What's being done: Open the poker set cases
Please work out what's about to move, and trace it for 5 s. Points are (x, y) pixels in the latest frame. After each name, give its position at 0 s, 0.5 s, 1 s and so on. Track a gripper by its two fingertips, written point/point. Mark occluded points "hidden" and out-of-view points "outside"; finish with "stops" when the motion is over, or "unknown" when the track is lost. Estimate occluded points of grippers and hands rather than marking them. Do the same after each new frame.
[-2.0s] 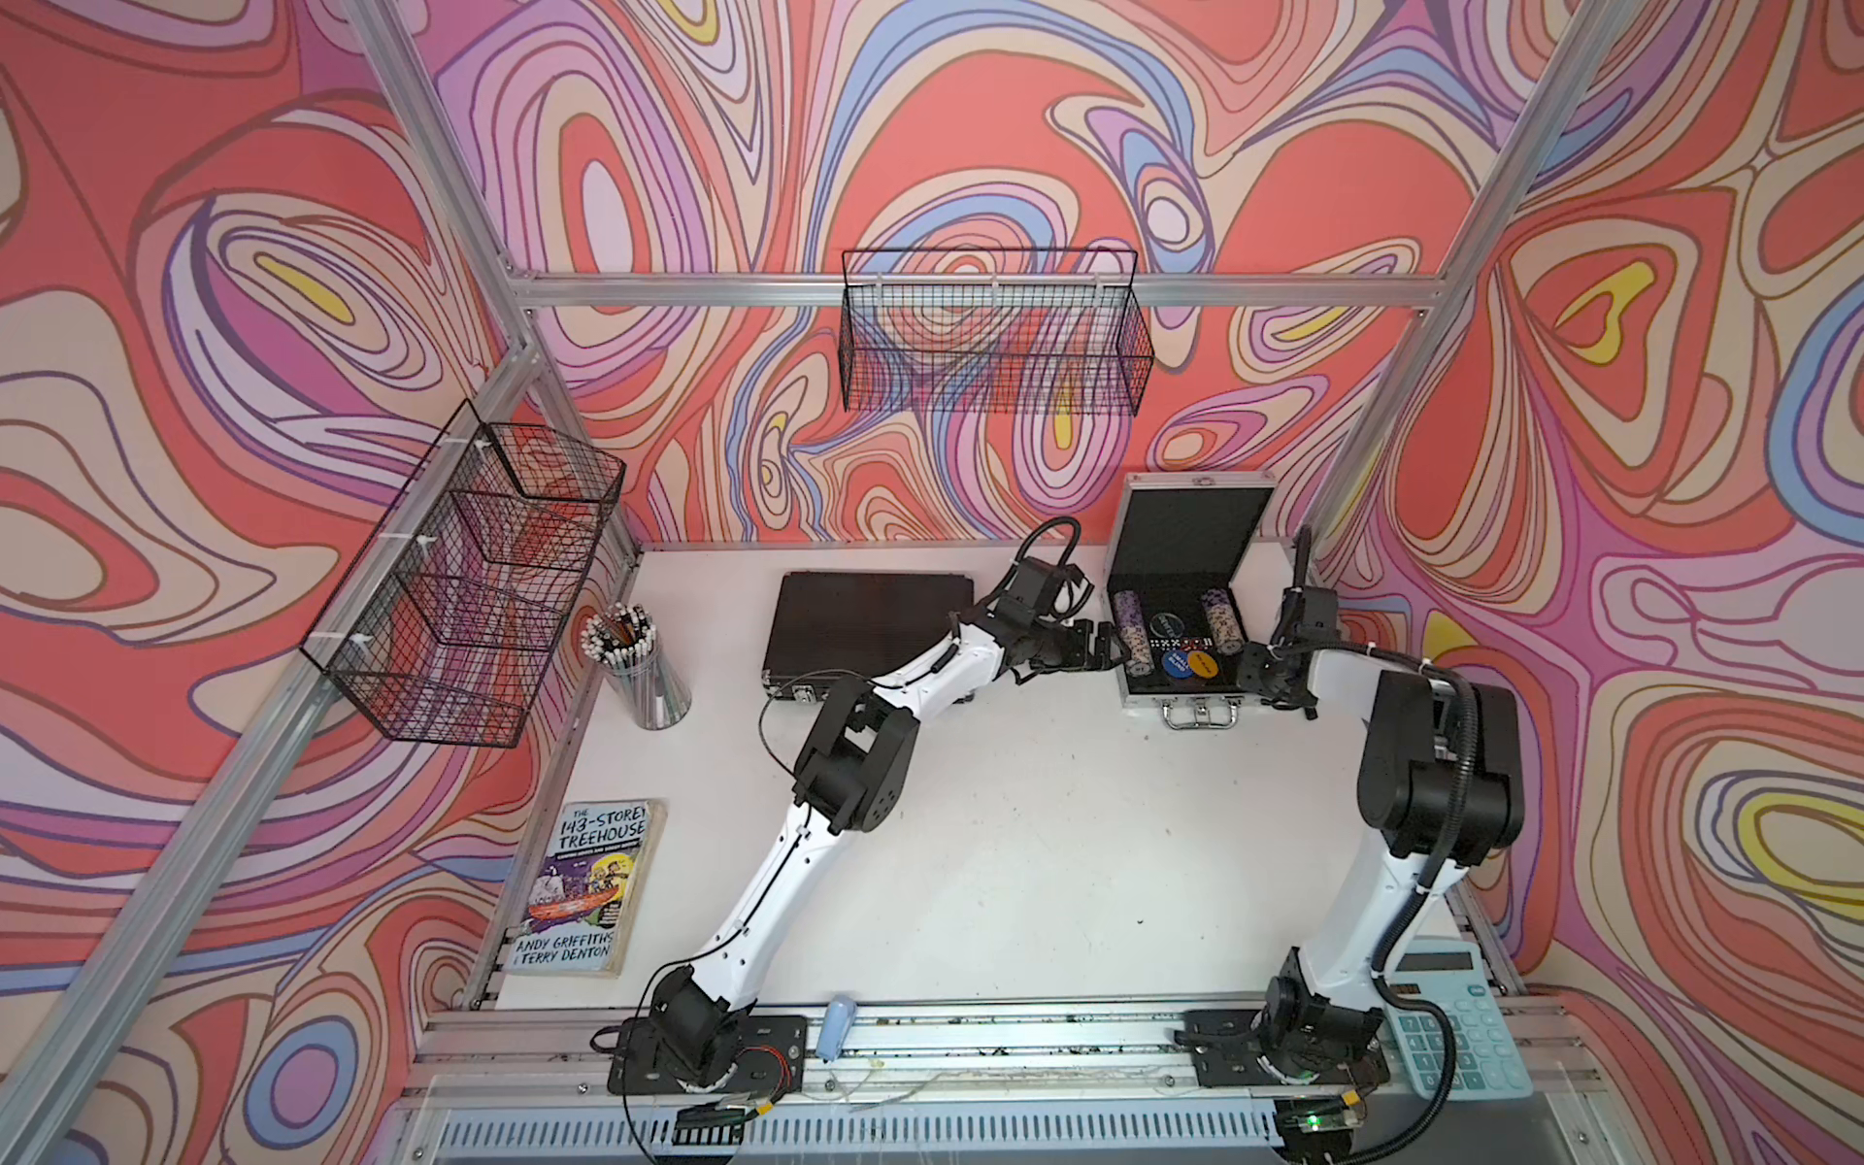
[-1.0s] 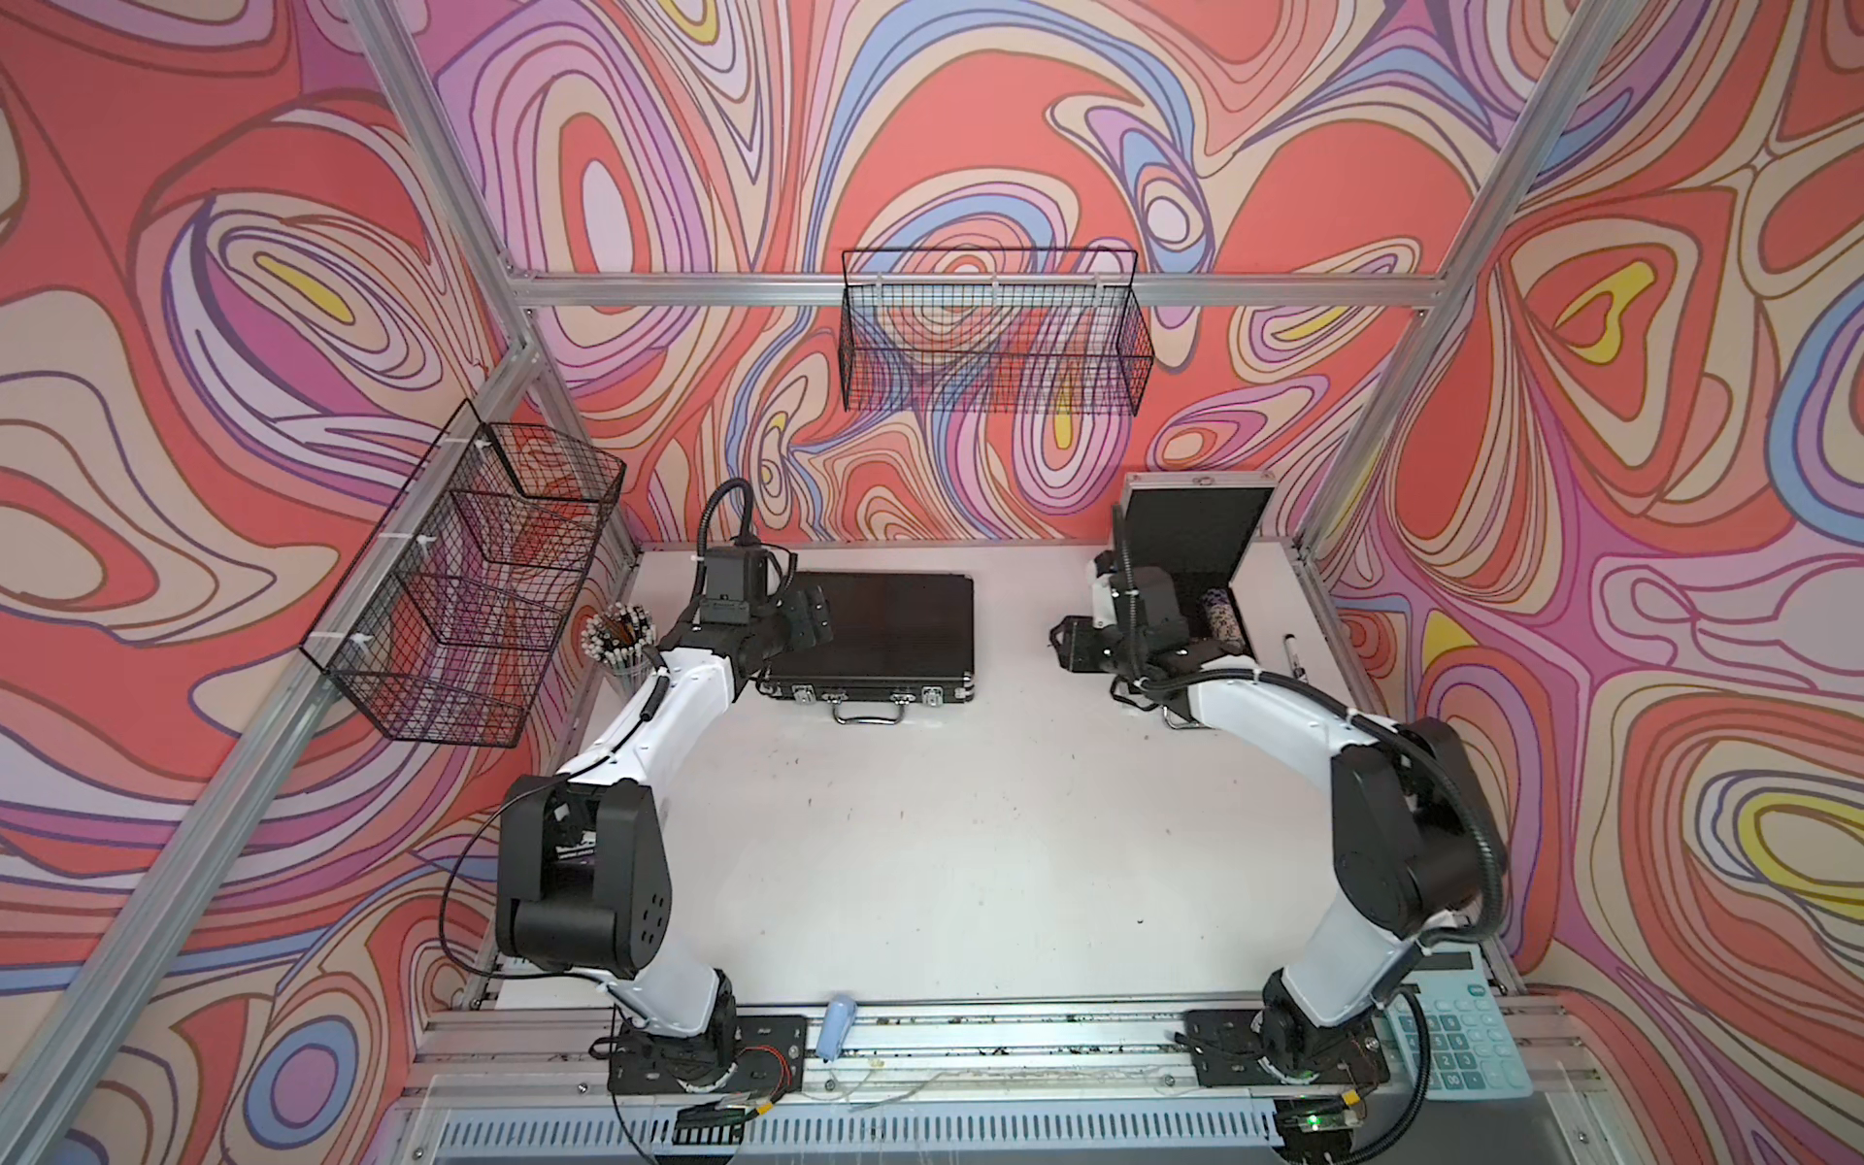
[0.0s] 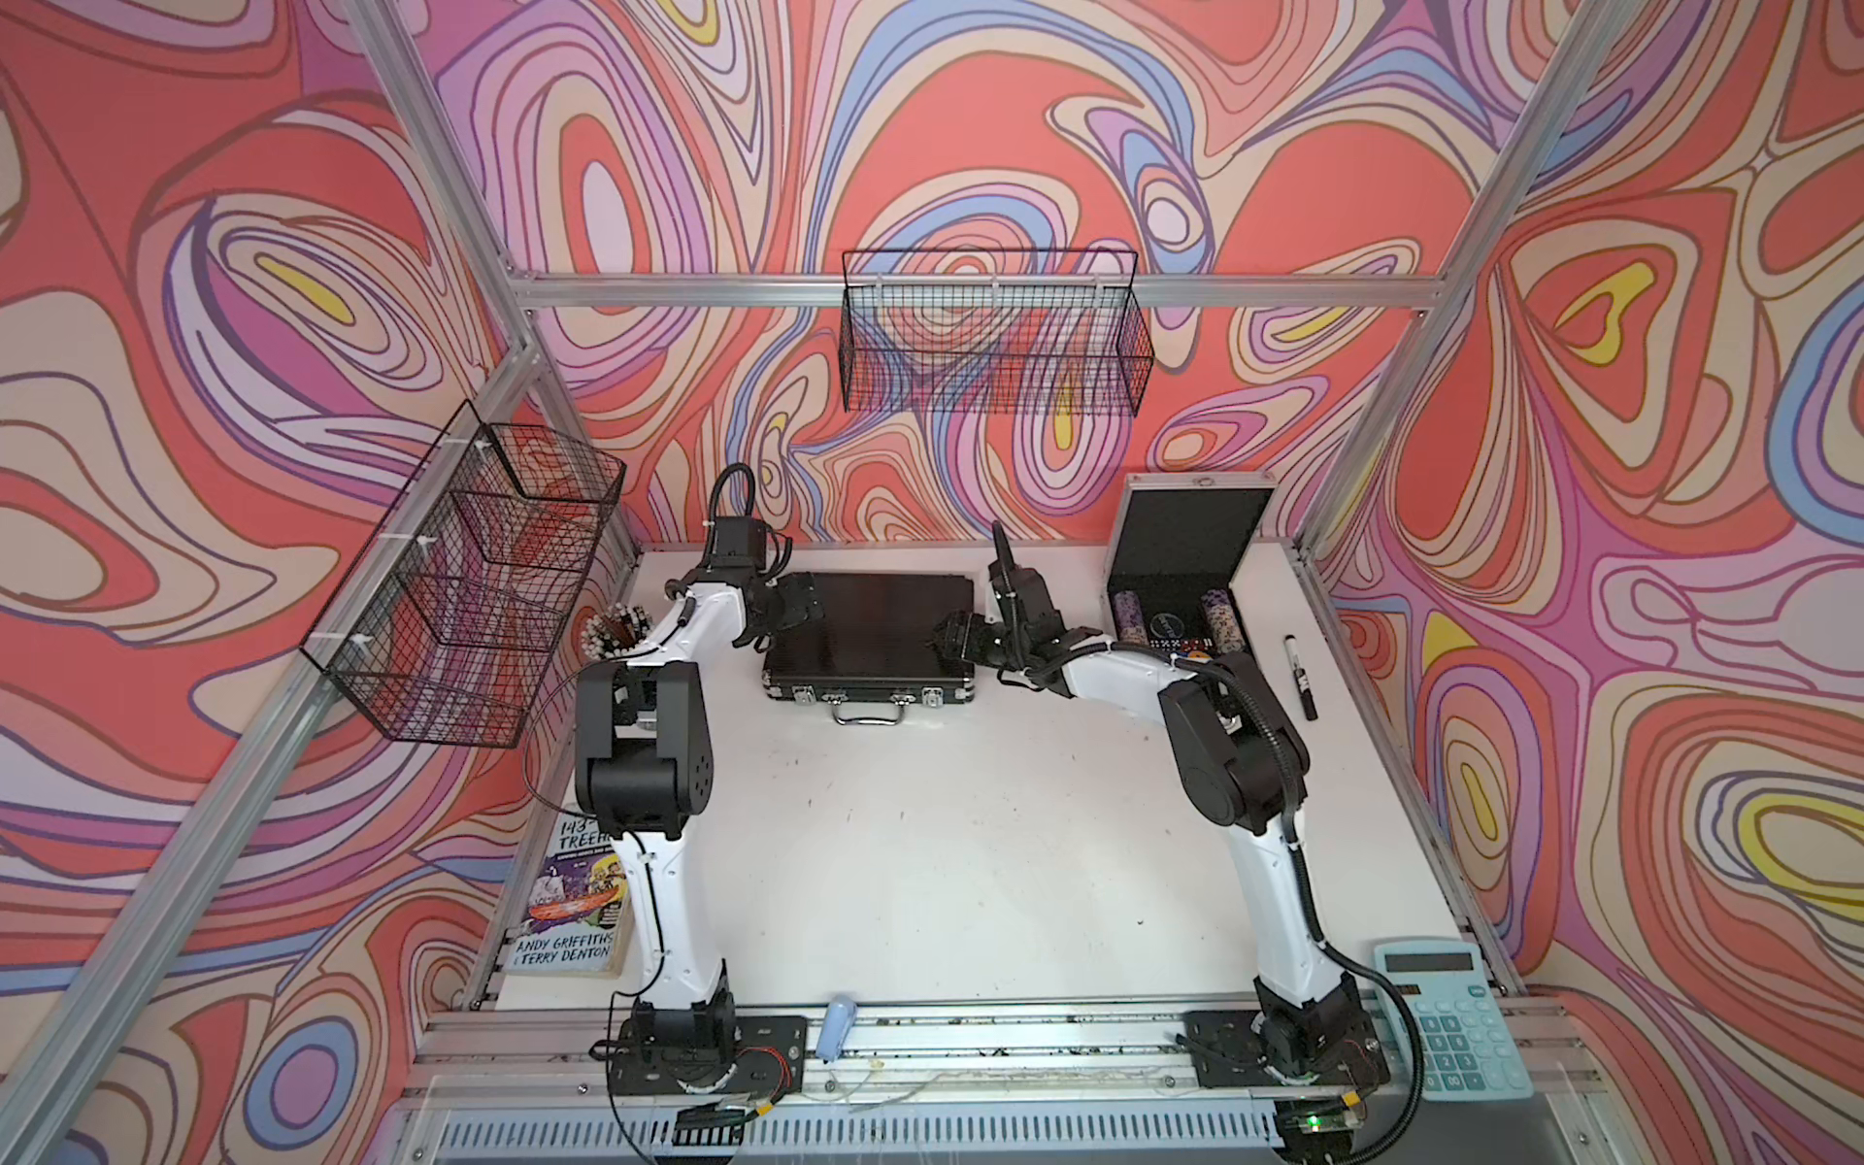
large black poker case: (871, 638) (886, 639) (932, 641) (959, 653) stops
robot's left gripper: (763, 624)/(817, 604) (779, 632)/(829, 614) (835, 649)/(884, 636) (863, 661)/(913, 650) (857, 668)/(912, 659) (863, 653)/(921, 651) (919, 686)/(973, 692) stops
robot's right gripper: (932, 632)/(971, 642) (935, 629)/(972, 639) (991, 627)/(1027, 638) (1027, 657)/(1064, 669) (1044, 665)/(1090, 675) (1055, 692)/(1098, 704) (1030, 715)/(1066, 731) (1022, 714)/(1052, 731) (1014, 710)/(1039, 725) (993, 727)/(1016, 737) (987, 722)/(997, 727)

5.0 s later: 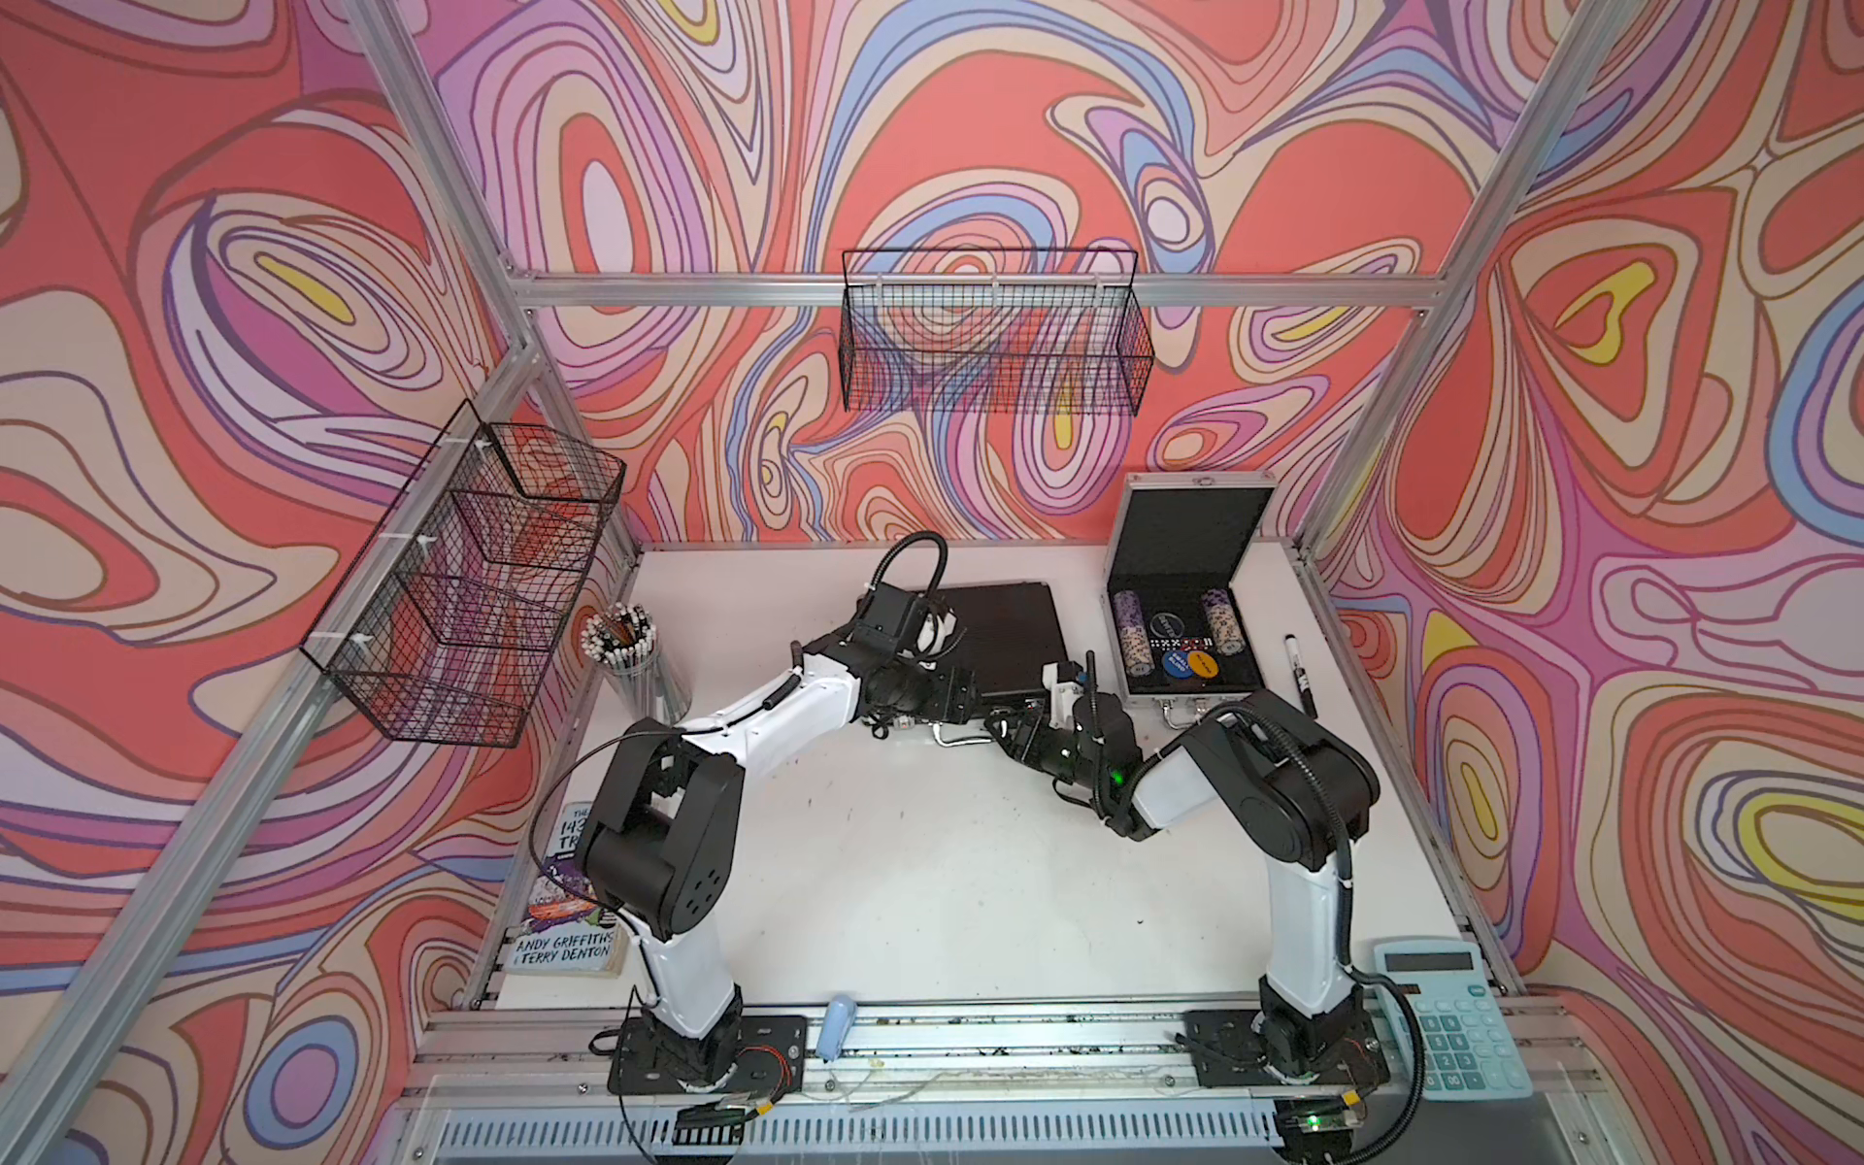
robot's left gripper: (927, 695)/(978, 703) (928, 710)/(976, 728) (942, 729)/(987, 753) (963, 730)/(1002, 756) (964, 738)/(981, 753) (970, 742)/(977, 748) (976, 746)/(978, 748) (973, 728)/(976, 730) stops
robot's right gripper: (986, 722)/(997, 727) (991, 723)/(994, 726) (993, 721)/(996, 723) (995, 717)/(998, 720) (997, 721)/(1000, 724) (999, 721)/(1002, 723) (1010, 691)/(1028, 706) (1024, 670)/(1048, 694) (1025, 668)/(1037, 697) (1020, 662)/(1029, 686) (1021, 665)/(1026, 681)

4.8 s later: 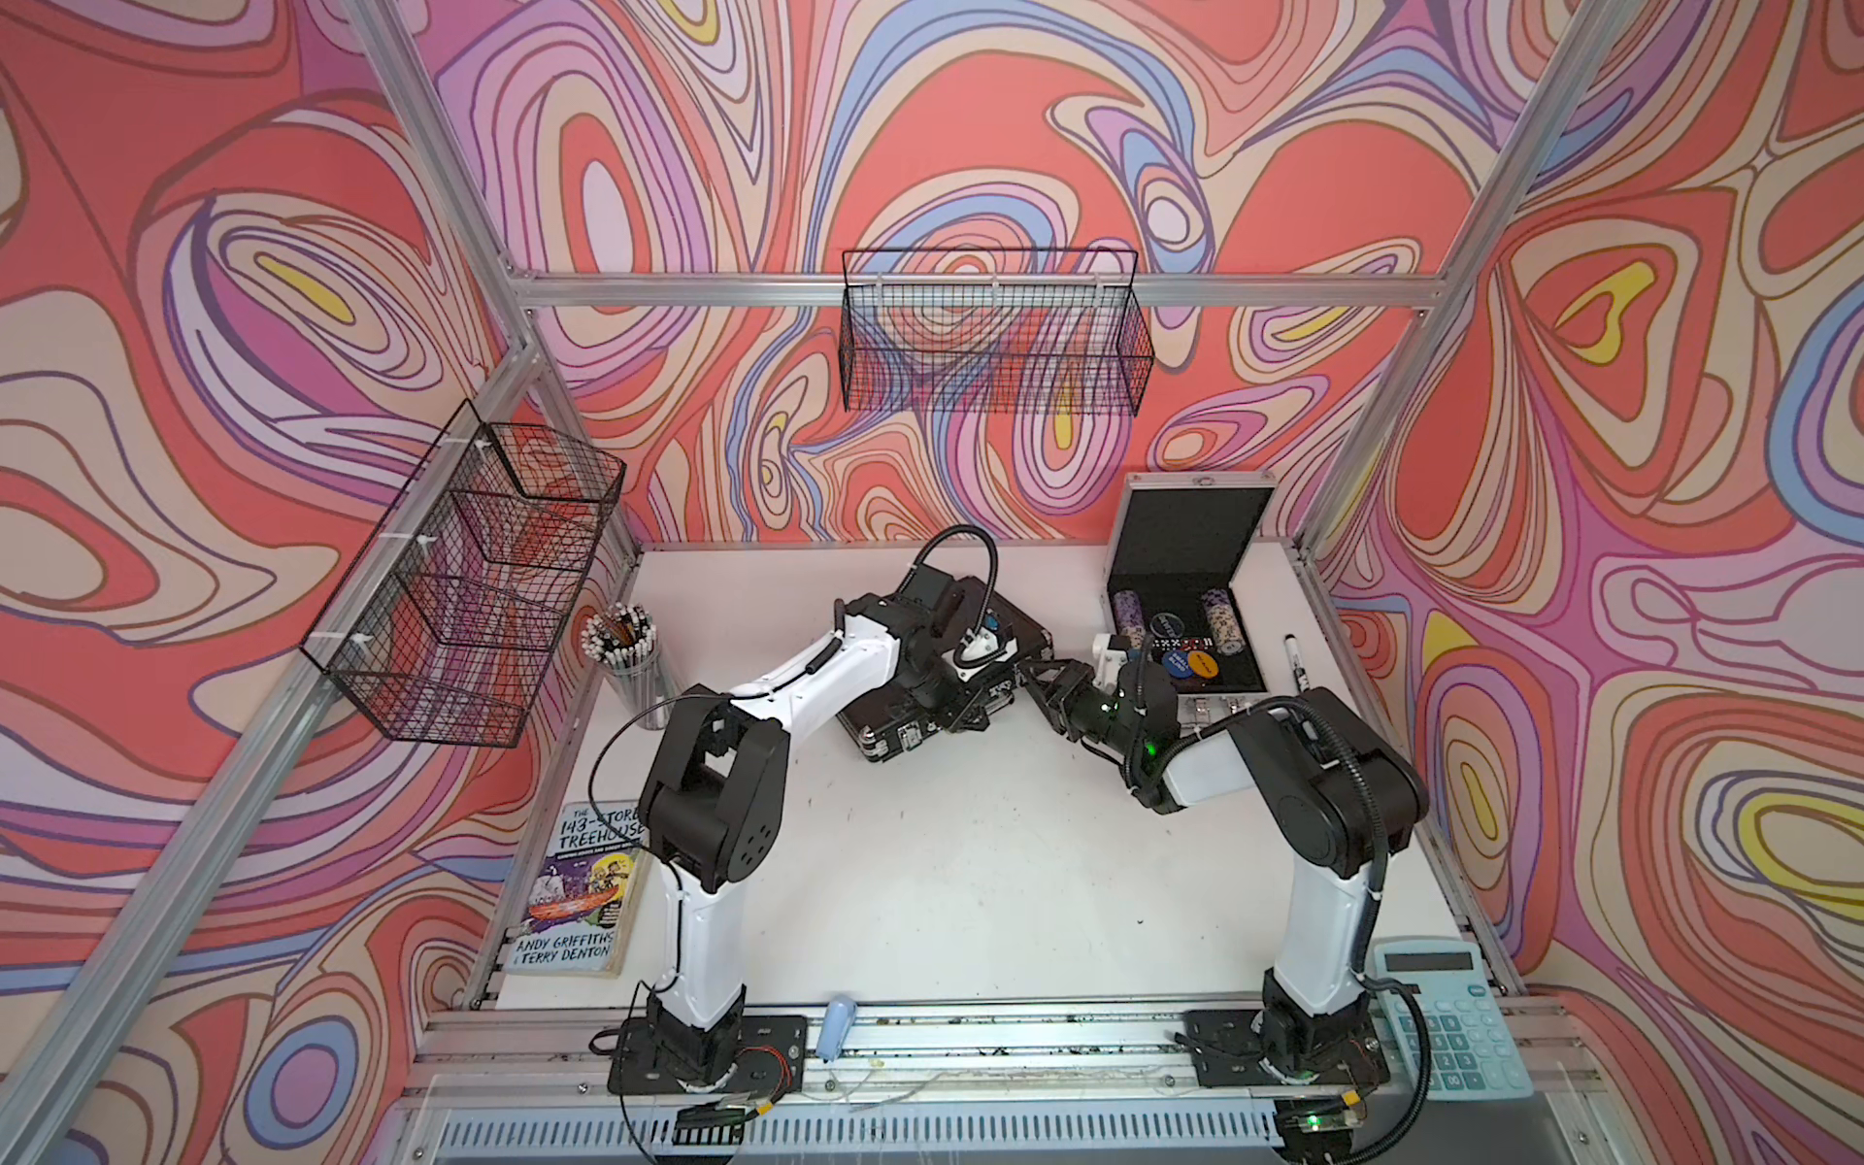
robot's right gripper: (1021, 664)/(1026, 682) (1023, 666)/(1028, 680) (1029, 673)/(1034, 685) (1031, 655)/(1036, 666) (1058, 657)/(1067, 670) (1056, 712)/(1064, 719) (1035, 675)/(1043, 681) (1055, 714)/(1063, 720) (1008, 725)/(1028, 743) (998, 720)/(1004, 729) (1001, 720)/(1002, 723)

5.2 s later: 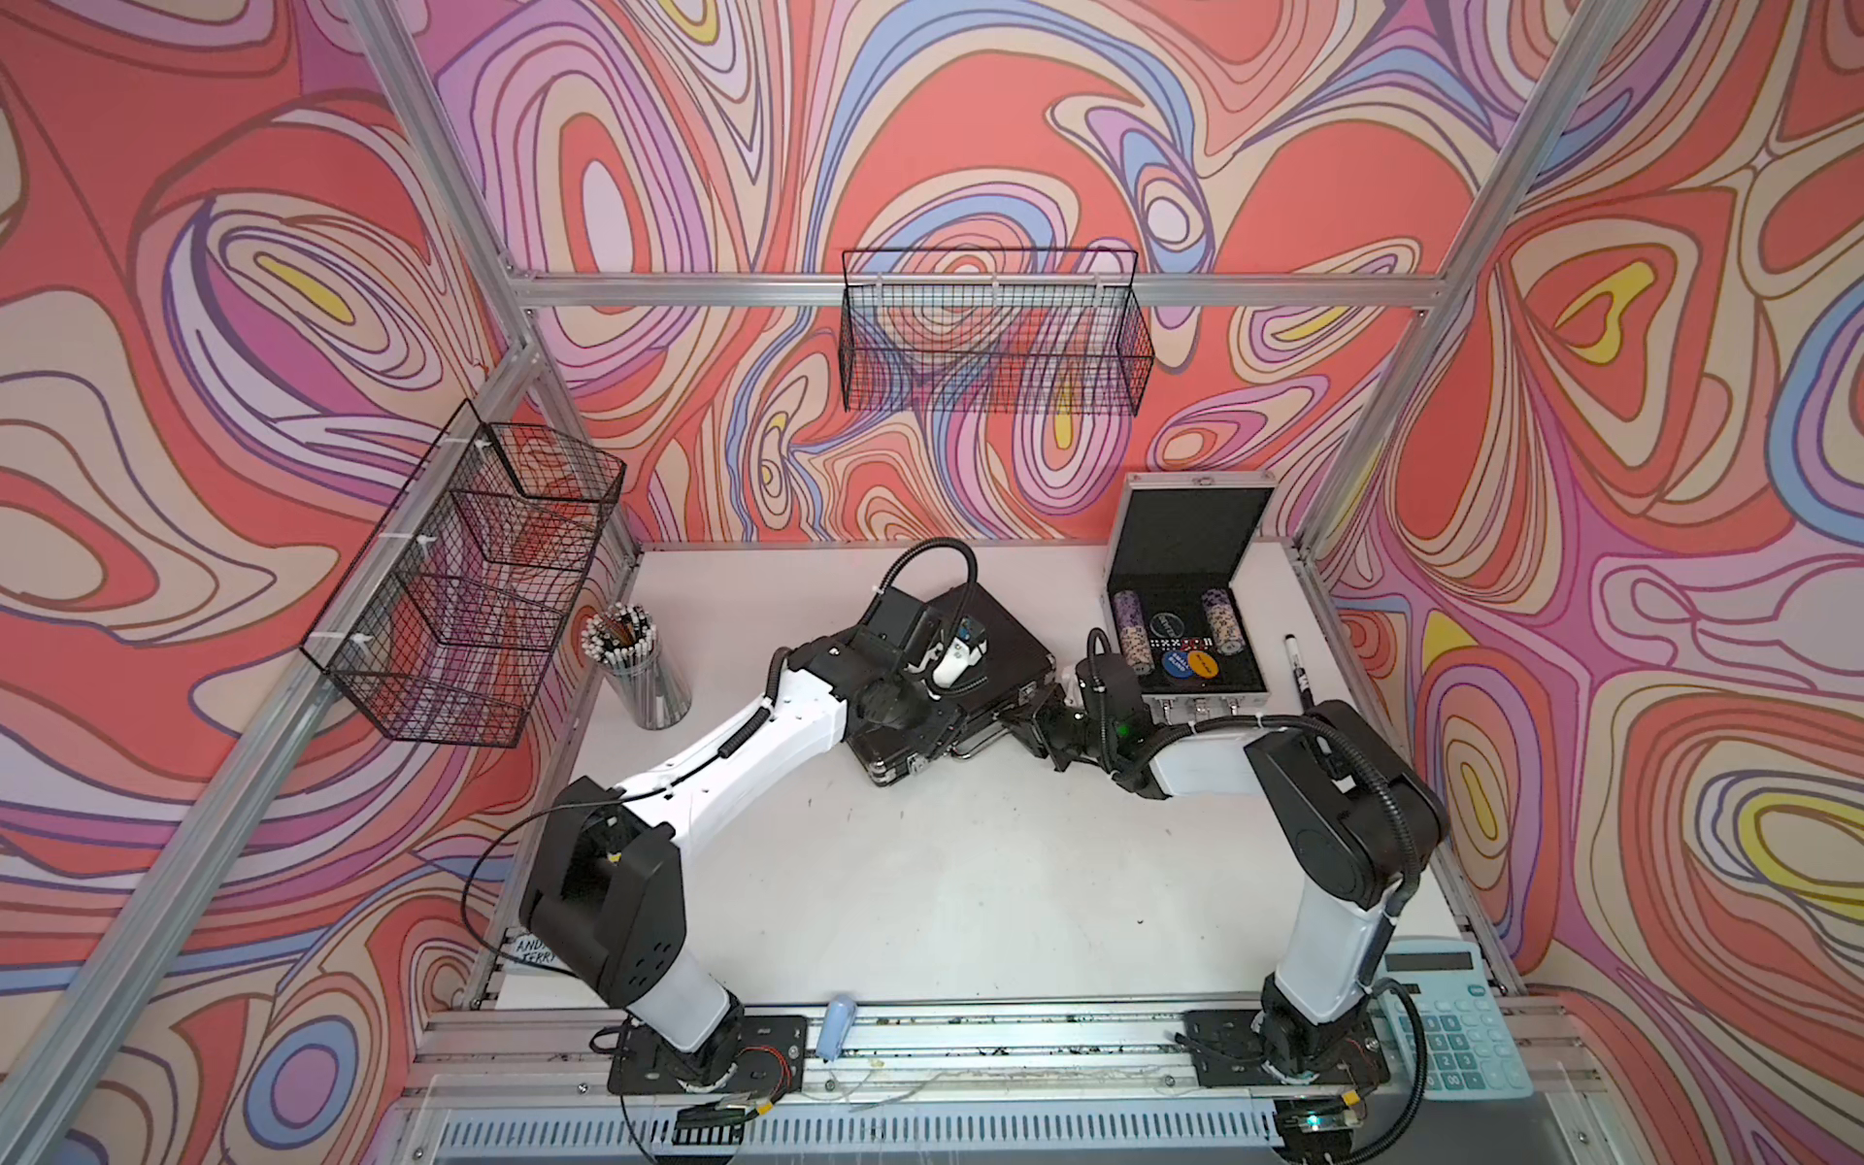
robot's left gripper: (926, 703)/(961, 733) (886, 708)/(931, 768) (900, 707)/(928, 773) (896, 698)/(919, 759) (910, 710)/(937, 769) (895, 689)/(923, 750) (901, 699)/(921, 743) (906, 698)/(930, 737) (910, 700)/(947, 753) (907, 708)/(931, 772) (904, 709)/(926, 772)

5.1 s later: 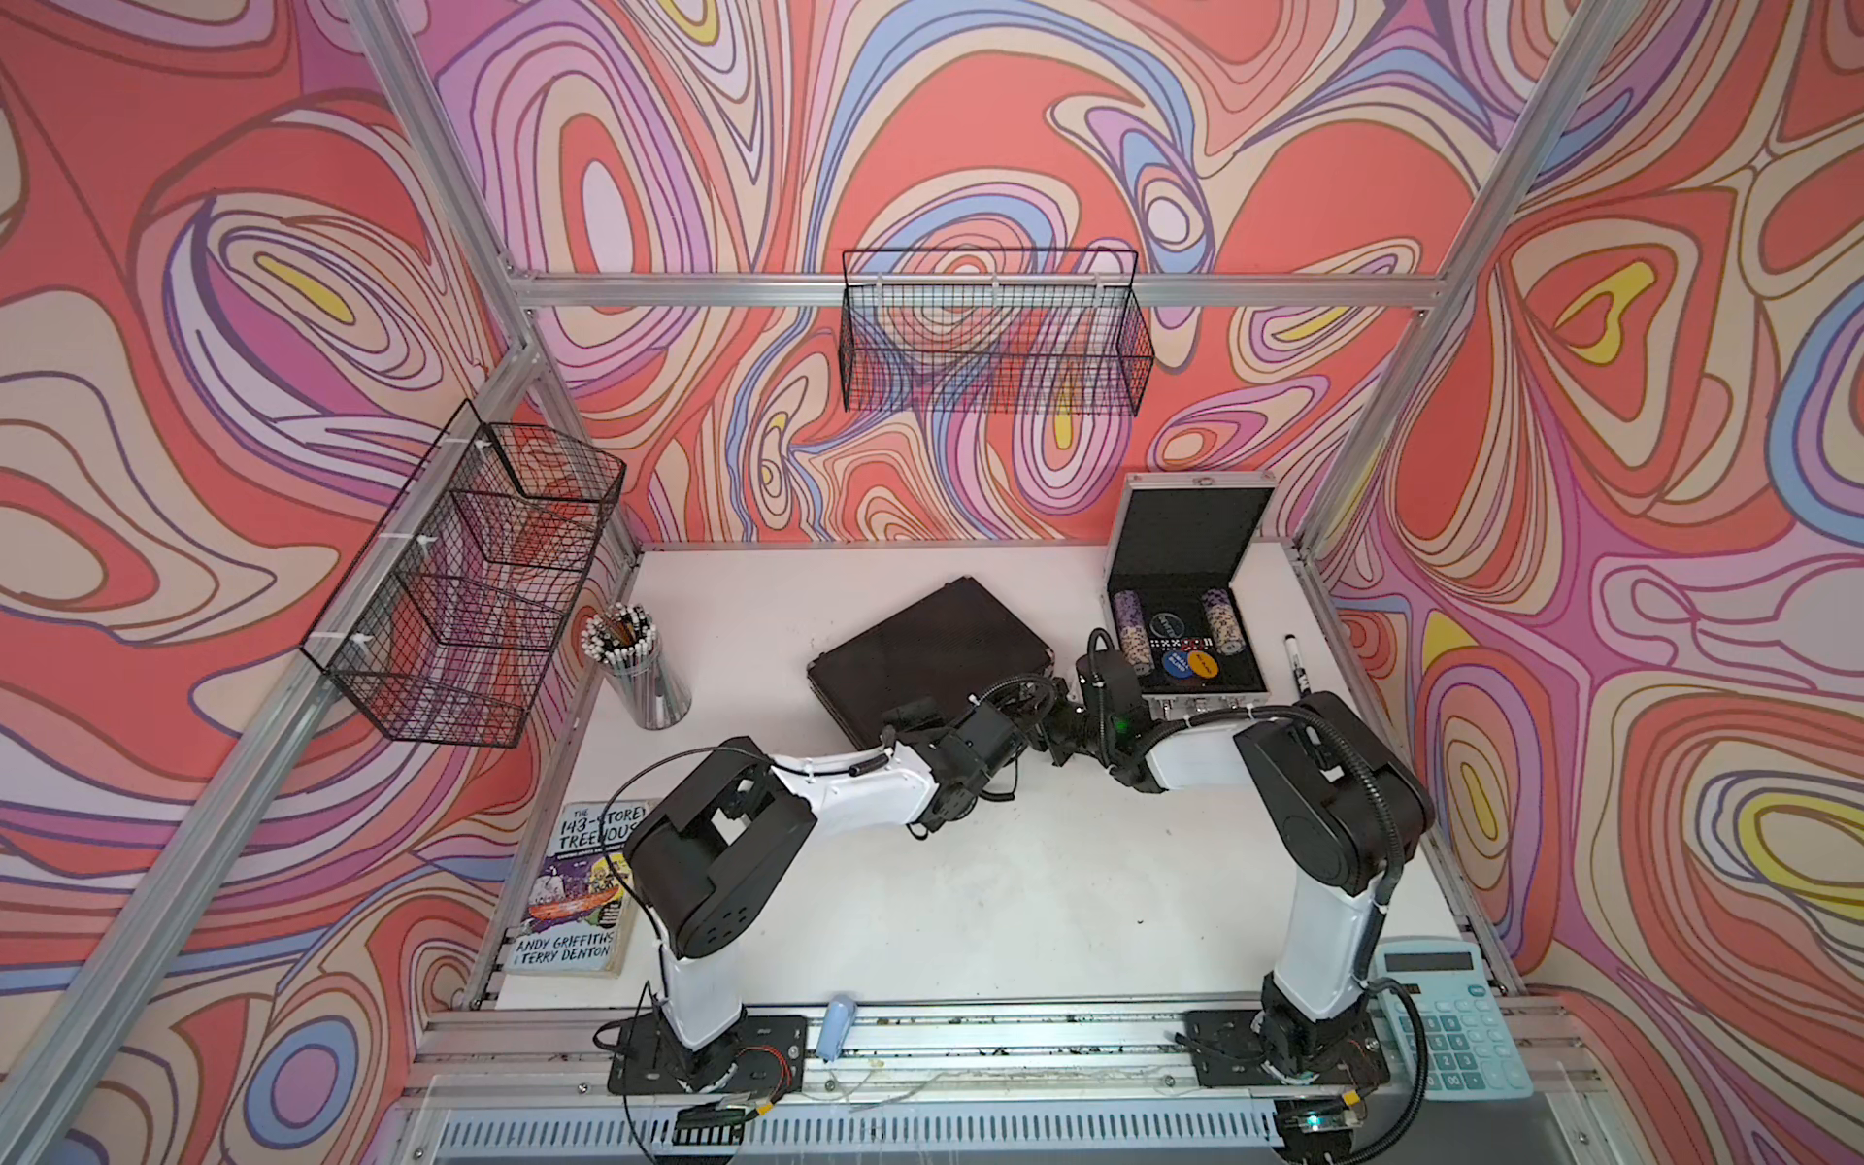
robot's left gripper: (902, 710)/(924, 773) (898, 709)/(917, 766) (905, 717)/(926, 762) (899, 706)/(933, 755) (897, 695)/(938, 750) (884, 680)/(918, 731) (902, 676)/(916, 701) (901, 671)/(920, 702) (918, 651)/(940, 683) (925, 663)/(955, 722) (913, 660)/(934, 719)
robot's right gripper: (1004, 709)/(1006, 712) (1004, 707)/(1005, 710) (1006, 707)/(1007, 710) (1006, 708)/(1007, 711) (1003, 668)/(1004, 671) (1004, 664)/(1005, 667) (1004, 640)/(1006, 643) (1004, 638)/(1006, 641) (1004, 653)/(1006, 655) stops

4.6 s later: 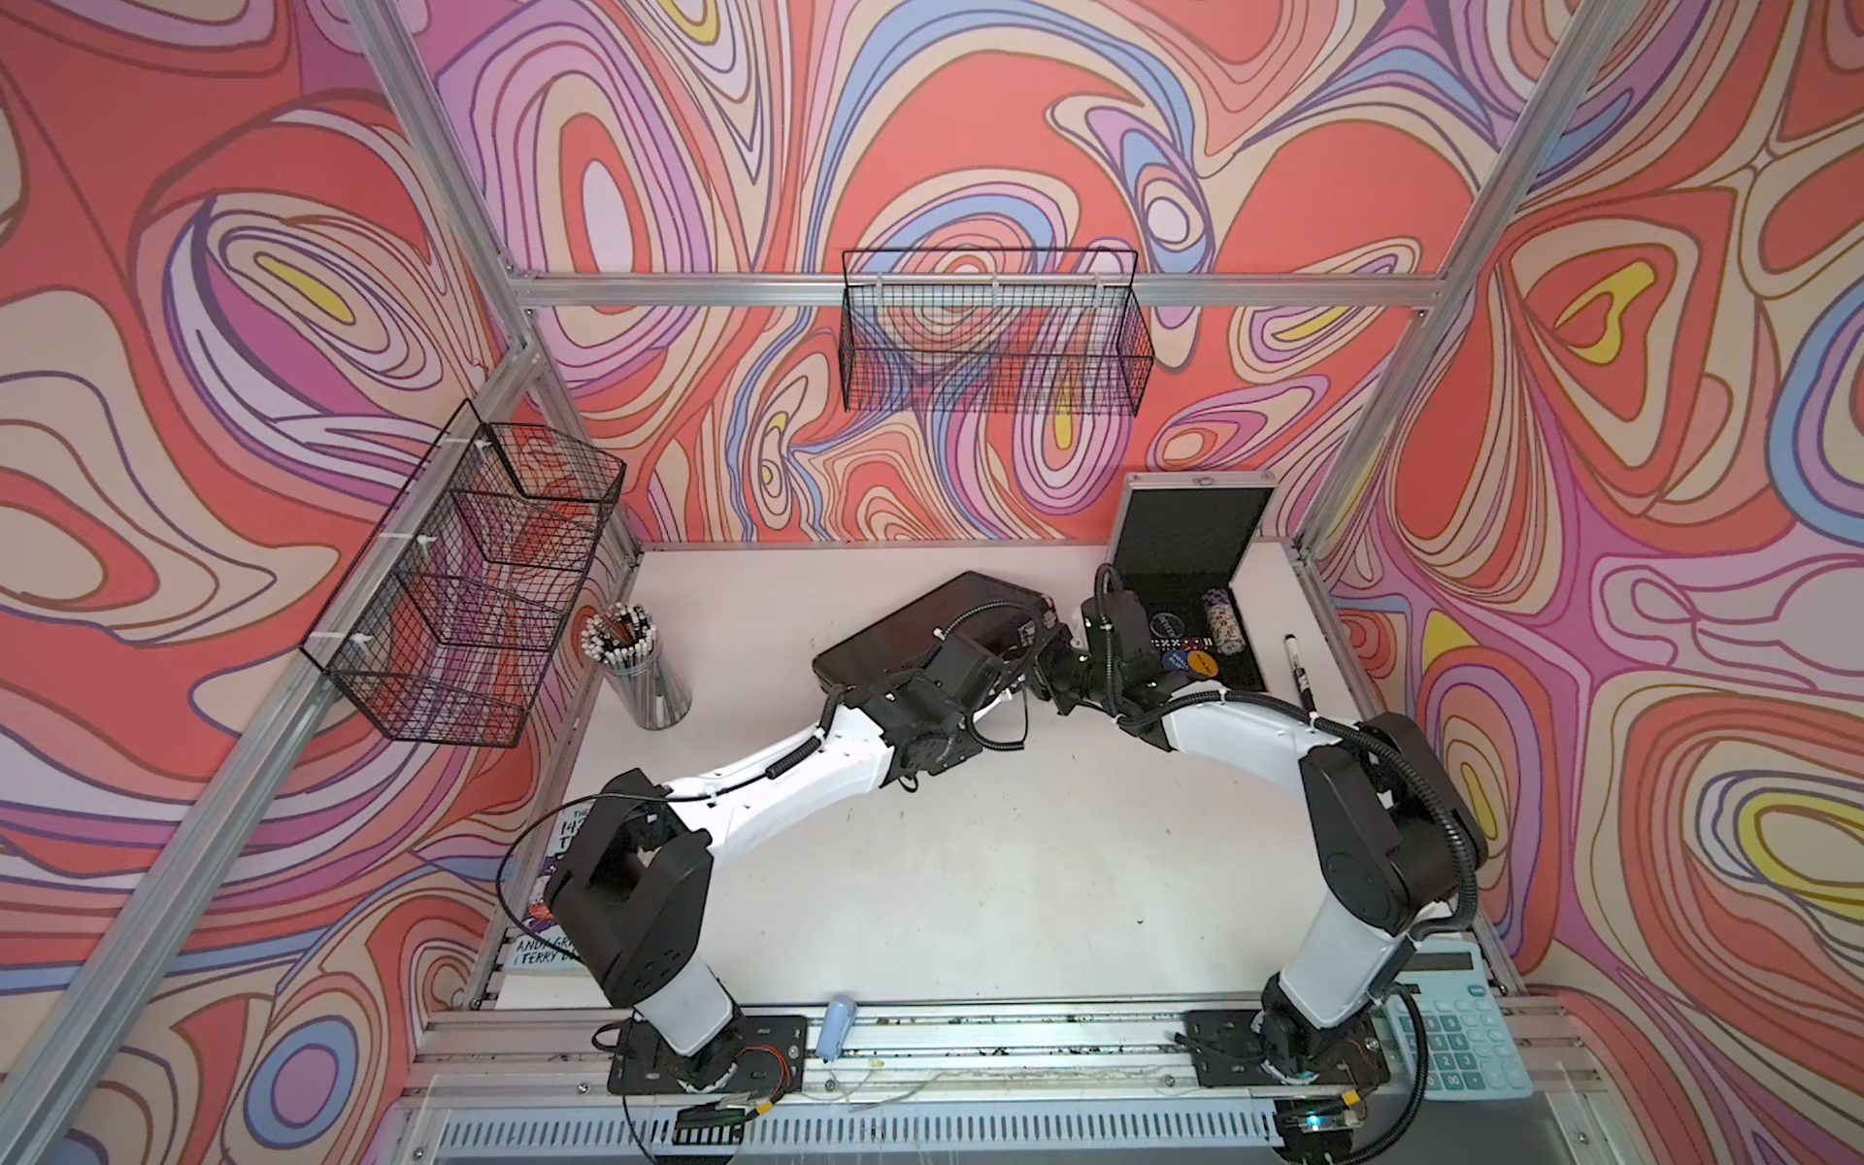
robot's left gripper: (922, 670)/(951, 730) (914, 661)/(933, 717) (920, 677)/(928, 700) (885, 644)/(899, 665) (881, 634)/(902, 657) (848, 694)/(893, 716) (819, 745)/(877, 741) (848, 751)/(912, 738) (859, 766)/(920, 751) (859, 739)/(923, 731) (875, 686)/(937, 736)
robot's right gripper: (1005, 655)/(1006, 658) (1005, 655)/(1006, 658) (997, 644)/(998, 647) (996, 658)/(998, 661) (1010, 699)/(1011, 702) (1009, 715)/(1023, 730) (1019, 686)/(1052, 706) (1047, 634)/(1086, 654) (1029, 645)/(1063, 667) (1034, 640)/(1053, 658) (1036, 598)/(1047, 613)

